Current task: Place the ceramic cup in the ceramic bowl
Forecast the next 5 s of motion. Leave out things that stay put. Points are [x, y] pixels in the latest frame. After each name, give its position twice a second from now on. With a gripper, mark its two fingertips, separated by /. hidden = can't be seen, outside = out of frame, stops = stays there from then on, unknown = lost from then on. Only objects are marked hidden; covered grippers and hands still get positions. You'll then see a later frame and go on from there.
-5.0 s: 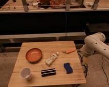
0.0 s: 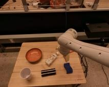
robot's right gripper: [66, 60]/[57, 49] [63, 59]/[54, 49] [62, 59]/[52, 49] [59, 58]/[49, 48] [57, 57]/[47, 48] [55, 57]/[45, 48] [53, 57]/[43, 48] [51, 57]/[40, 49] [48, 57]/[37, 50] [45, 58]/[34, 51] [43, 59]/[31, 52]

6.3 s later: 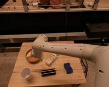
robot's right gripper: [40, 60]/[26, 58] [41, 62]/[27, 63] [42, 67]/[28, 70] [42, 69]/[28, 71] [41, 70]/[28, 73] [41, 70]/[28, 73] [41, 70]/[27, 73] stops

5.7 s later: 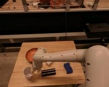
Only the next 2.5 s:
white cup: [28, 73] [31, 73] [31, 71] [31, 68] [32, 65] [32, 61]
robot's right gripper: [37, 72]/[31, 73] [35, 72]/[34, 72] [35, 71]/[34, 71] [35, 67]/[34, 67] [35, 64]/[34, 64] [37, 60]/[36, 60]

